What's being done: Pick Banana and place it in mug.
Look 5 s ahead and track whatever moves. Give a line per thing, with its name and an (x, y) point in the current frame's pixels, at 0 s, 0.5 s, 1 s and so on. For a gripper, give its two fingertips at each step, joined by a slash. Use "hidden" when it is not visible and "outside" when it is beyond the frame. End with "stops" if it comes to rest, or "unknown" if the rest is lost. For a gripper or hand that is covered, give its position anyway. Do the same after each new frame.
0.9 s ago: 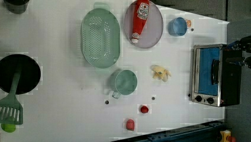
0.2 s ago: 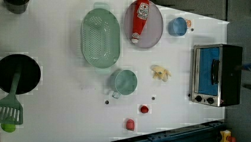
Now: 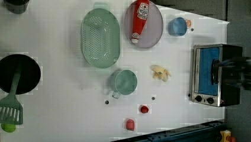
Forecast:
peeled yellow toy banana: (161, 73) (161, 73) (161, 73) (162, 74) (167, 71) (179, 65) (192, 71) (175, 81) (151, 86) (133, 83) (123, 80)
black robot gripper: (214, 66)/(221, 83) (176, 76)/(186, 84) (157, 75)/(168, 79) (156, 75)/(163, 77) (161, 73)/(166, 74) (172, 67)/(176, 69) (183, 74)/(186, 76) (166, 83)/(170, 85) (143, 88)/(148, 89) (132, 88)/(143, 93) (137, 82)/(152, 91)

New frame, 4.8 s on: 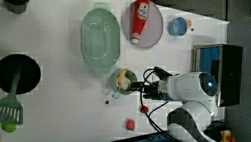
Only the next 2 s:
black robot gripper: (127, 88)/(142, 96) (153, 73)/(166, 84) (197, 61)/(207, 77) (237, 57)/(243, 77) outside

